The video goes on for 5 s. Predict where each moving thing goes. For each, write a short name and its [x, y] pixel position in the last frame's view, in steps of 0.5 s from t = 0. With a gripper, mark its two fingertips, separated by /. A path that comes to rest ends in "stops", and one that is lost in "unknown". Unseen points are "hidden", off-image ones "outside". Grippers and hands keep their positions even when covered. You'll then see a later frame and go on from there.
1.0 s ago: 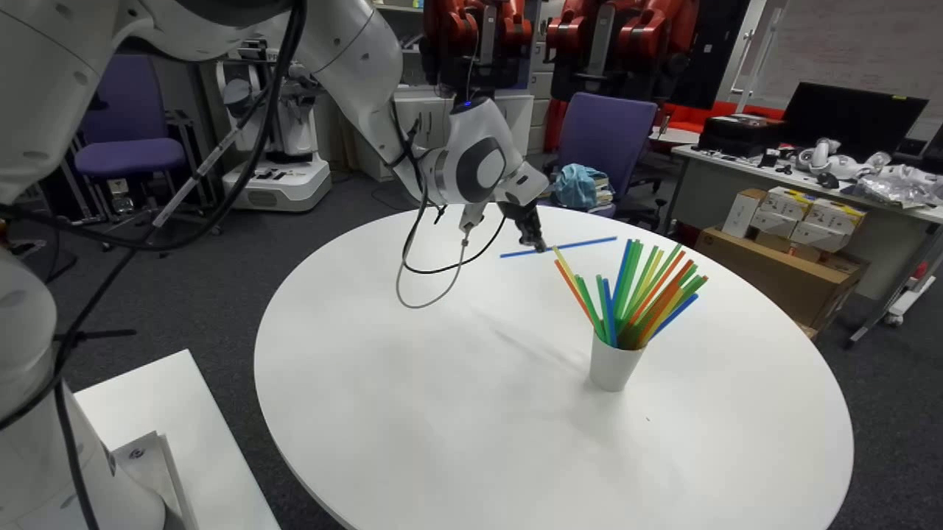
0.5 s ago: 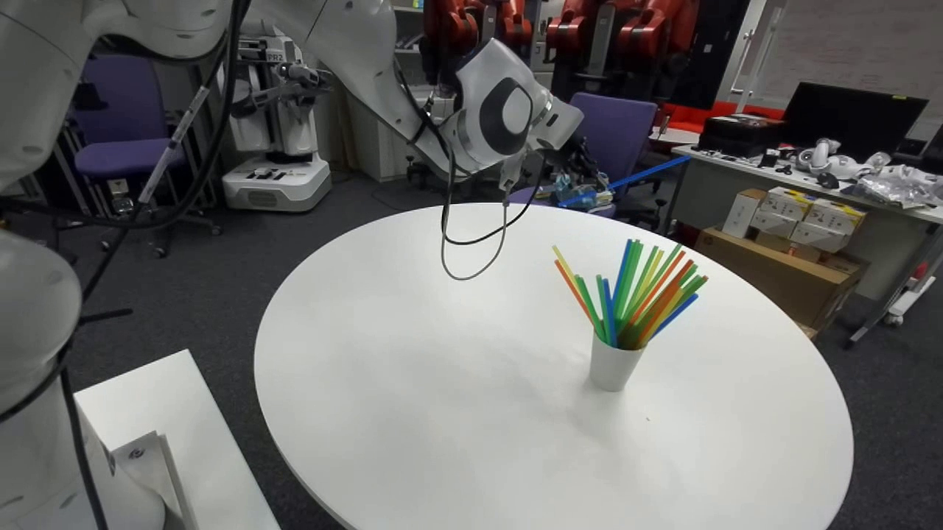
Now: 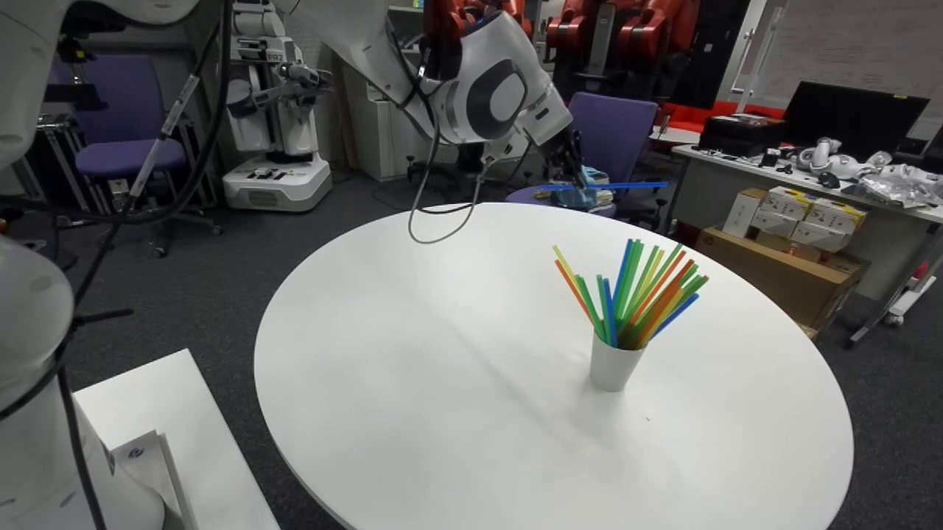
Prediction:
blue plastic straw: [604, 185] [610, 204] [608, 215] [612, 223] [622, 232] [633, 240] [628, 259] [625, 275] [647, 273] [663, 269] [657, 275]
gripper: [584, 187]/[584, 187] [589, 188]/[589, 187] [591, 202]/[592, 202] [600, 185]/[600, 184] [622, 180]/[623, 180] [642, 196]/[643, 196] [631, 244]/[632, 244] [631, 248]/[631, 248] [652, 247]/[652, 247] [669, 236]/[670, 236] [669, 228]/[670, 228]

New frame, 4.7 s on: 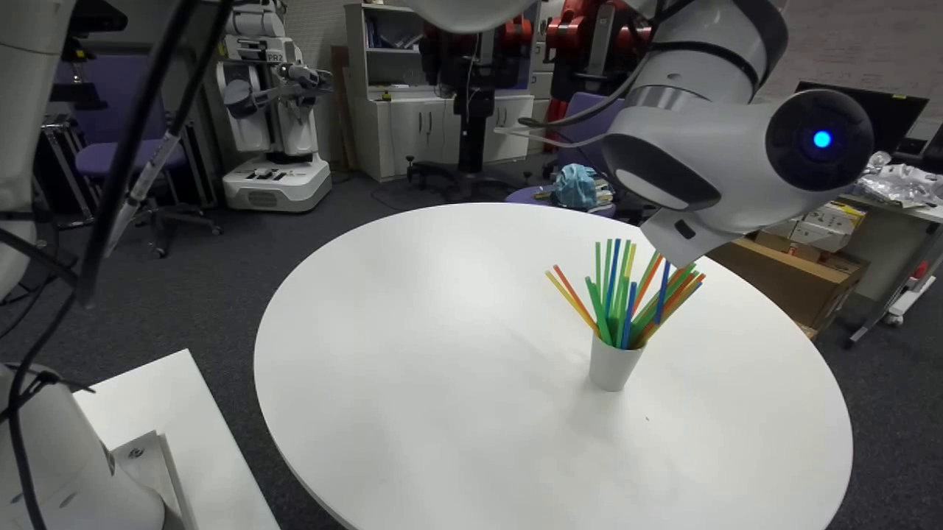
blue plastic straw: [665, 271] [651, 279] [634, 283] [617, 287] [600, 290] stops
gripper: [672, 233]/[673, 234] [658, 227]/[659, 227] [640, 237]/[640, 237] [631, 252]/[634, 252] [621, 253]/[652, 258] [627, 229]/[684, 229] [580, 161]/[626, 146] [547, 127]/[579, 105] [551, 137]/[564, 110] [526, 155]/[523, 129] [534, 168]/[518, 151]

